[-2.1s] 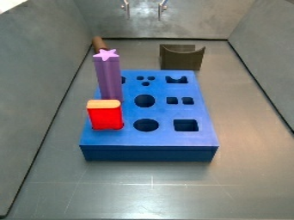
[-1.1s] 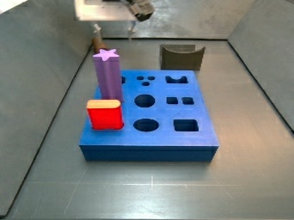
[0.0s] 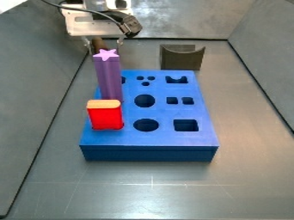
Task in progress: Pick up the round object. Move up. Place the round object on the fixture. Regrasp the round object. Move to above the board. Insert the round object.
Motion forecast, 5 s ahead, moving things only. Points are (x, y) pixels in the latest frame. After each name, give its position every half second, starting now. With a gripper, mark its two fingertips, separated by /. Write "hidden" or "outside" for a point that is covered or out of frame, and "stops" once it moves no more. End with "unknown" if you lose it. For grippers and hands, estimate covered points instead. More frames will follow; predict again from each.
brown cylinder: (101, 47) (103, 47) (102, 47) (101, 47) (100, 41) (99, 33) (98, 25) (96, 14) (94, 5) (95, 2) (107, 11)
gripper: (118, 53)/(94, 54) (110, 54)/(100, 55) (109, 55)/(98, 56) (107, 56)/(96, 56) (107, 49)/(96, 50) (106, 40)/(94, 40) (106, 33)/(94, 33) (104, 22)/(92, 23) (102, 8)/(89, 8) (103, 4)/(90, 4) (116, 19)/(103, 18)

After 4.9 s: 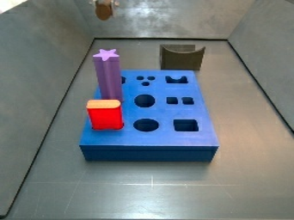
brown cylinder: (104, 9) (118, 17) (134, 17) (148, 9) (160, 3) (170, 3) (178, 4) (181, 13) (181, 32) (181, 46) (181, 49)
gripper: (113, 16)/(100, 16) (125, 26)/(113, 25) (140, 30)/(128, 29) (158, 14)/(144, 15) (169, 7)/(155, 8) (180, 5)/(165, 6) (189, 5)/(175, 6) (193, 16)/(179, 16) (190, 38)/(177, 37) (190, 51)/(178, 51) (198, 49)/(171, 48)

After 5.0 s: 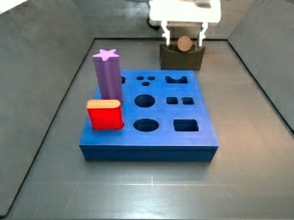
gripper: (198, 49)/(171, 48) (203, 29)/(173, 29) (209, 10)/(176, 9) (212, 1)/outside (212, 2)/outside (210, 3)/outside (209, 3)/outside (208, 2)/outside outside outside outside

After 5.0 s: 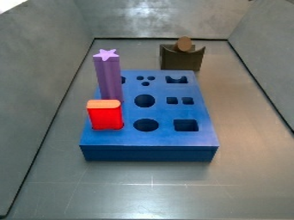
gripper: outside outside outside (197, 23)/(168, 21) (194, 41)/(167, 41) (188, 51)/(172, 51) (184, 42)/(171, 42) (180, 22)/(167, 21) outside outside outside

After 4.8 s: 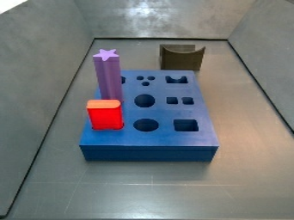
brown cylinder: hidden hidden hidden hidden hidden hidden (170, 6) (163, 30) (157, 47) (151, 60) (145, 72)
gripper: outside outside outside outside outside outside outside (174, 35)/(154, 28) (169, 49)/(151, 42) (162, 63)/(146, 56) (151, 76)/(136, 70)

